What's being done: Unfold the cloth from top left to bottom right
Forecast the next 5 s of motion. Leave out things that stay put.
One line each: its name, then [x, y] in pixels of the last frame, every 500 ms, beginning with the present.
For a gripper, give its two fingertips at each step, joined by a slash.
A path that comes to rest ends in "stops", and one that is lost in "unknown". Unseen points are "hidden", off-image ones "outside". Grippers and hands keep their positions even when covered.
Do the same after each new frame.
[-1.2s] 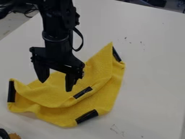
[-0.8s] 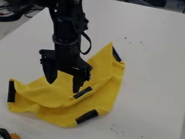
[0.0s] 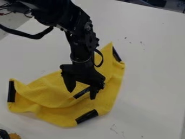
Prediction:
yellow cloth with black tape: [73, 91] [73, 92] [73, 92] [74, 91] [72, 88] [68, 83] [66, 81] [64, 79] stops
black robot gripper: [71, 92]/[93, 99] [71, 95]/[90, 102] [75, 97]/[85, 101] [76, 81]/[83, 83] [71, 55]/[77, 59] [61, 46]/[66, 50] [53, 46]/[58, 49] [47, 43]/[53, 47] [45, 36]/[55, 40] [44, 28]/[58, 34] [43, 23]/[59, 30]

